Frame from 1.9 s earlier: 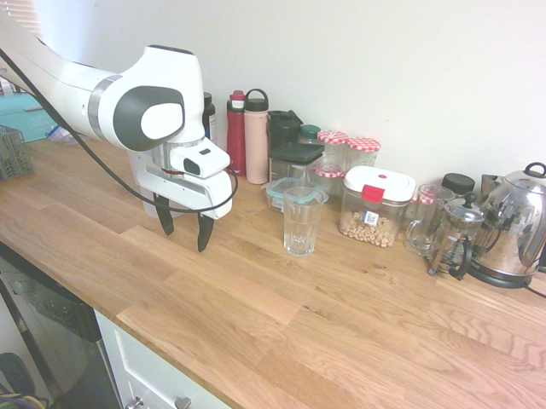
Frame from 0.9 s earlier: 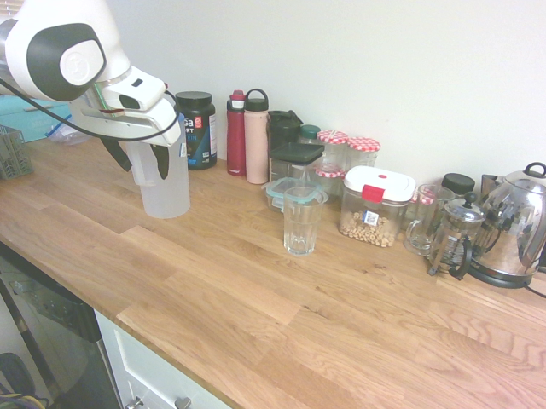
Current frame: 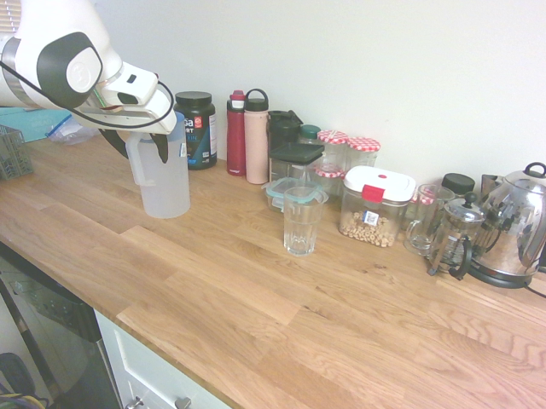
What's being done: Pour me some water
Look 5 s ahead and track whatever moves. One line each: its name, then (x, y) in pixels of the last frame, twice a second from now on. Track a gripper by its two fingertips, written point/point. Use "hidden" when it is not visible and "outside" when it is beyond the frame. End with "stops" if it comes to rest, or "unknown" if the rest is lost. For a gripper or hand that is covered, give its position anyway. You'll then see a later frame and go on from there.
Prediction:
translucent pitcher with blue lid: (161, 164) (161, 164) (161, 164) (167, 167) (175, 171) (183, 175) (204, 204) (228, 234) (292, 242) (329, 234) (330, 235)
gripper: (164, 157)/(131, 154) (160, 155)/(133, 153) (150, 155)/(137, 154) (142, 156)/(139, 155) (144, 150)/(141, 149) (165, 161)/(162, 160) (183, 189)/(179, 188) (213, 219)/(208, 217) (277, 222)/(272, 221) (318, 220)/(313, 219) (333, 198)/(328, 198)

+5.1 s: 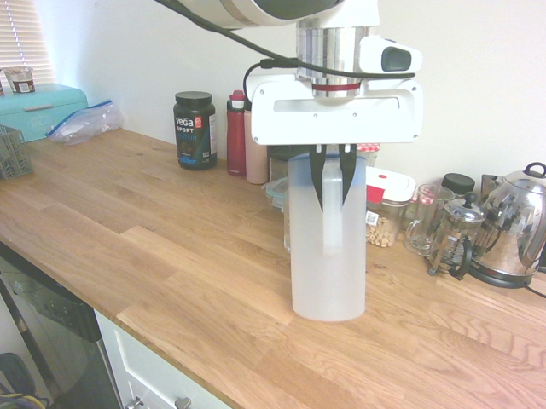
translucent pitcher with blue lid: (328, 236) (327, 247) (330, 237) (335, 233) (340, 229) (344, 225) (345, 219) (343, 211) (323, 195) (300, 188) (282, 182)
gripper: (335, 204)/(330, 205) (329, 201)/(324, 202) (330, 187)/(325, 188) (334, 172)/(330, 173) (331, 173)/(327, 174) (336, 172)/(332, 173) (335, 170)/(331, 172) (339, 155)/(335, 156) (329, 153)/(324, 154) (310, 174)/(305, 173) (275, 169)/(271, 168)

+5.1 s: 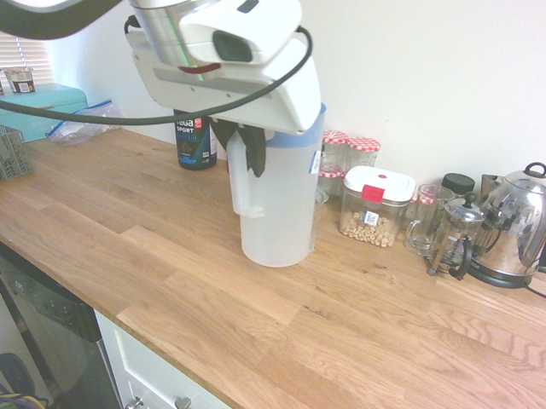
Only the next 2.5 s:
translucent pitcher with blue lid: (277, 181) (196, 172) (158, 158) (157, 160) (165, 160) (166, 162)
gripper: (256, 168)/(252, 167) (173, 163)/(169, 162) (133, 148)/(130, 148) (138, 154)/(135, 153) (146, 152)/(143, 152) (150, 150)/(143, 148)

